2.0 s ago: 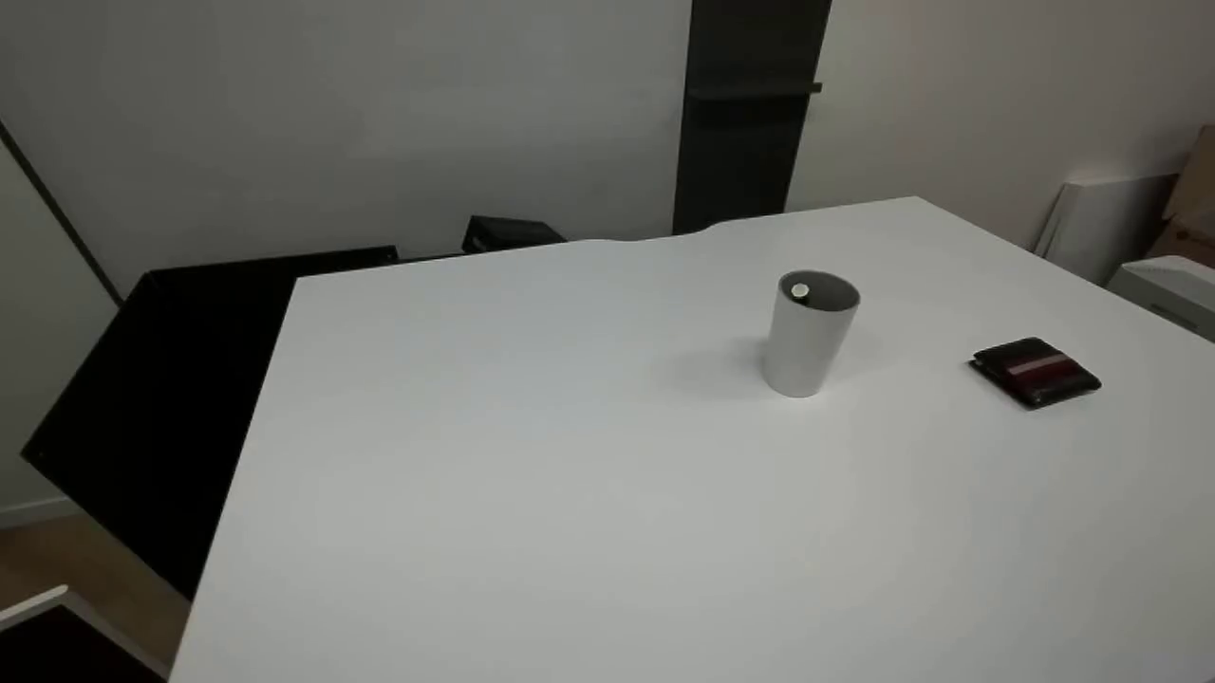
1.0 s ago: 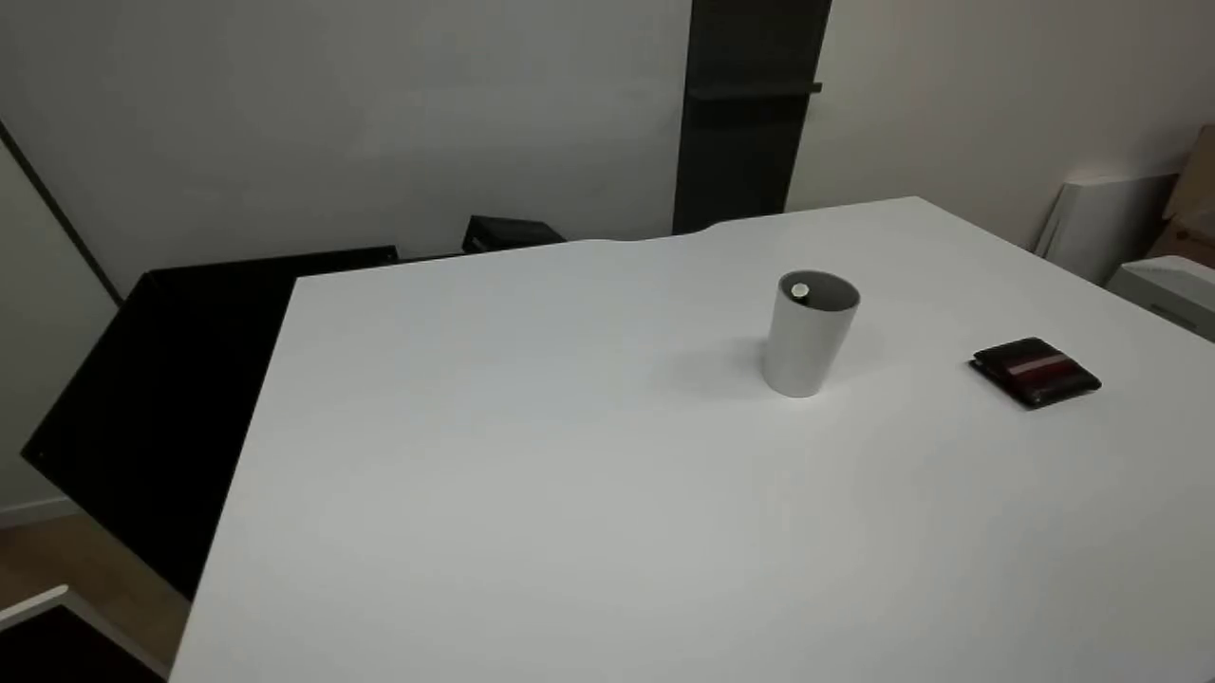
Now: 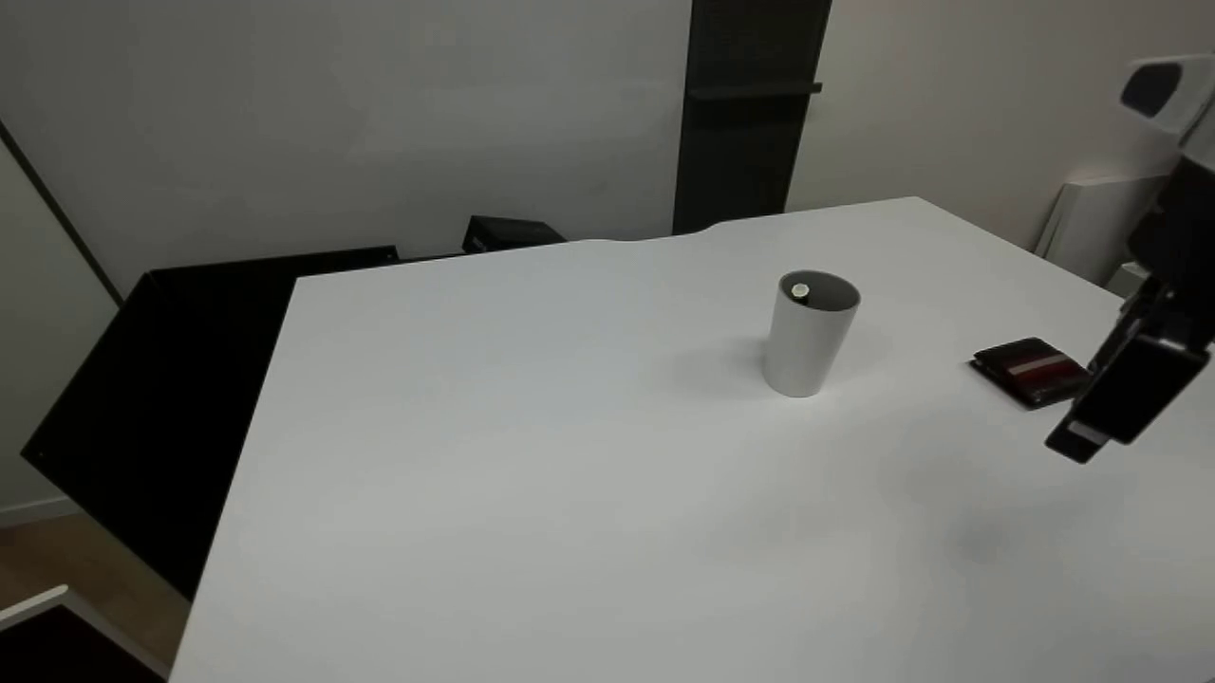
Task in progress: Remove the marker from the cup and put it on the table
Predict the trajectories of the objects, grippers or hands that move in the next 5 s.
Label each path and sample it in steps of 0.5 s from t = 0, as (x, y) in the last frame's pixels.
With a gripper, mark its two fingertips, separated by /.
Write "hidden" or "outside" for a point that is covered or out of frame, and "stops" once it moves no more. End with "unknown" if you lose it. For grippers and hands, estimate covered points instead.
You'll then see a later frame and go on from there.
gripper: (1105, 369)/(1070, 440) (982, 399)/(934, 460) (921, 380)/(869, 432) (915, 392)/(862, 442) (915, 390)/(865, 443) (895, 338)/(845, 399) (892, 269)/(839, 333) (882, 229)/(827, 289) (855, 222)/(801, 278) (830, 236)/(778, 290) (820, 250)/(769, 304)

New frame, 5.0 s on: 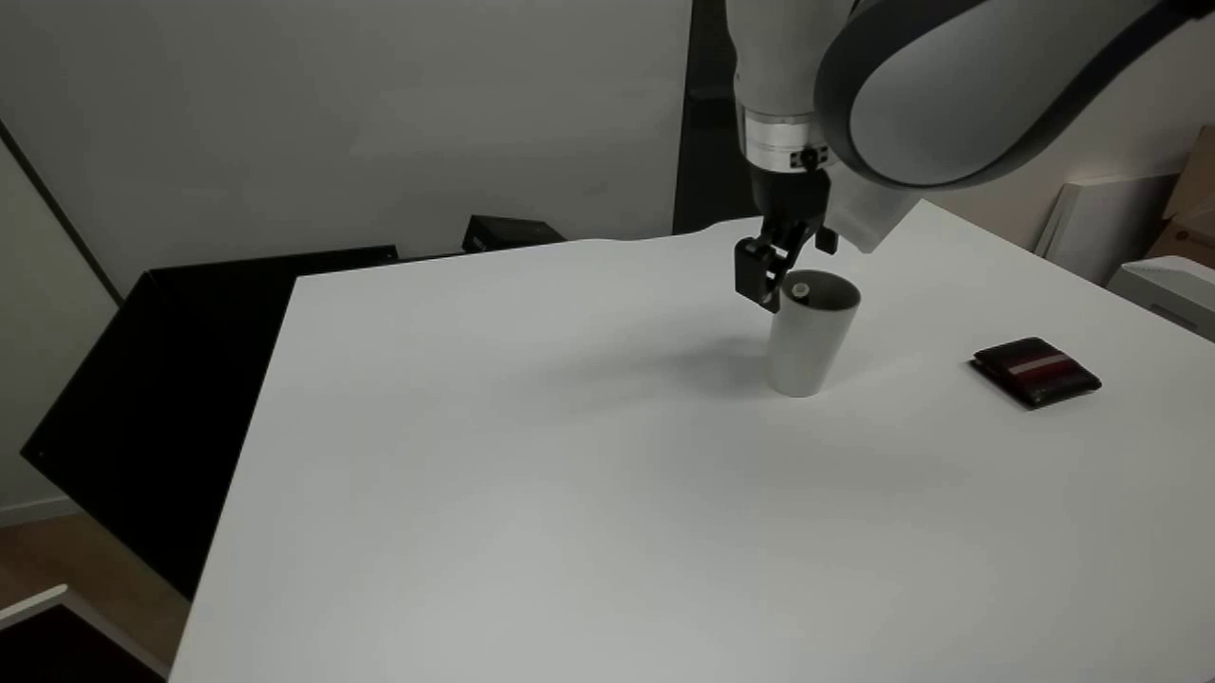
marker pen: (799, 336) (799, 336) (799, 336) (799, 332) (798, 312) (808, 273) (842, 218) (913, 192) (1021, 267) (1047, 353) (1046, 384)
gripper: (820, 250)/(769, 304) (814, 266)/(769, 311) (802, 285)/(780, 306) (799, 286)/(781, 303) (796, 272)/(777, 288) (801, 227)/(781, 244) (834, 154)/(811, 172) (914, 124)/(888, 143) (1025, 206)/(999, 225) (1072, 298)/(1047, 315) (1069, 343)/(1045, 355)

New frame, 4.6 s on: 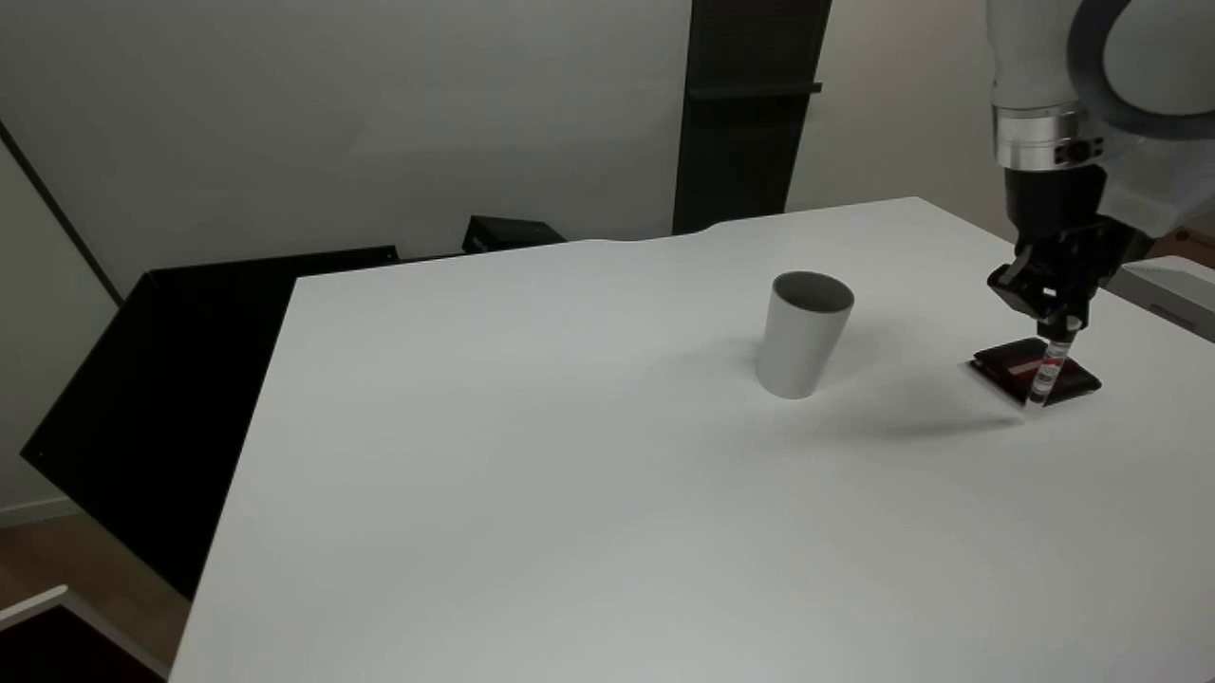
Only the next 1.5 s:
marker pen: (1050, 370) (1045, 388) (1031, 387) (1020, 383)
gripper: (1071, 316)/(1047, 332) (1068, 343)/(1044, 354) (1046, 339)/(1022, 348) (1030, 336)/(1001, 346)

